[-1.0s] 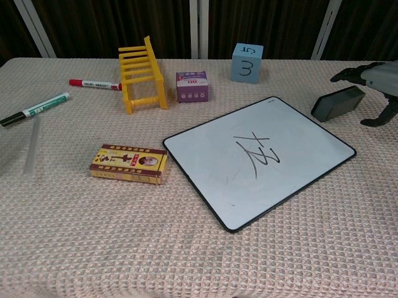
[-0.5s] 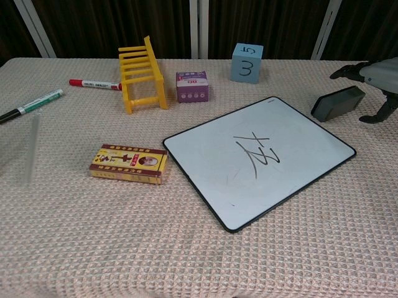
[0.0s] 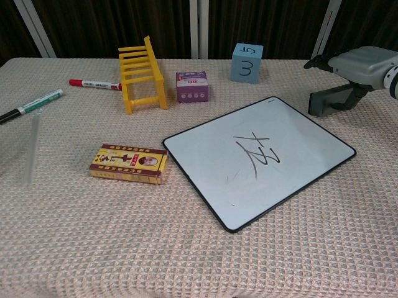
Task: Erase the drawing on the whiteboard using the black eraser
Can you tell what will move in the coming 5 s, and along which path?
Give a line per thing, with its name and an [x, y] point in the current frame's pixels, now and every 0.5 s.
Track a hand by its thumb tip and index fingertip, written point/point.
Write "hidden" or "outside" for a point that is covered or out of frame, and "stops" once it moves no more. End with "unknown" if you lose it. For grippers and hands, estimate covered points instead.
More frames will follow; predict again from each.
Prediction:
black eraser: [333, 100] [322, 93] [322, 93] [322, 93] [322, 93] [323, 88] [313, 76] [285, 131] [284, 166] [266, 167] [248, 146]
silver five-fingered robot hand: [332, 106]/[305, 67] [313, 84]/[288, 52] [331, 99]/[301, 67] [329, 103]/[308, 77] [322, 103]/[310, 82] [319, 97]/[307, 78] [312, 88]/[297, 66] [292, 146]/[262, 125] [295, 178]/[261, 160] [277, 178]/[246, 159] [256, 157]/[229, 138]

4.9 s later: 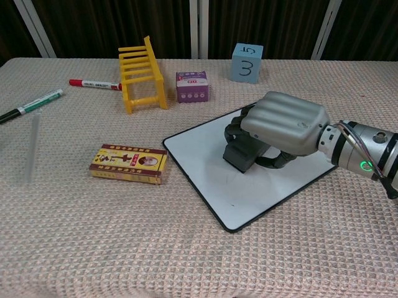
black eraser: [248, 150] [248, 133] [259, 131] [285, 159] [294, 176] [281, 162] [266, 146] [244, 128] [290, 78] [377, 102] [375, 120]
silver five-fingered robot hand: [256, 160]/[229, 142] [254, 144]/[230, 124] [265, 144]/[241, 123] [294, 172]/[265, 152] [305, 189]/[272, 169] [288, 174]/[259, 154] [270, 159]/[245, 138] [248, 140]/[226, 119] [289, 94]/[271, 69] [376, 116]/[361, 91] [381, 138]/[348, 88]

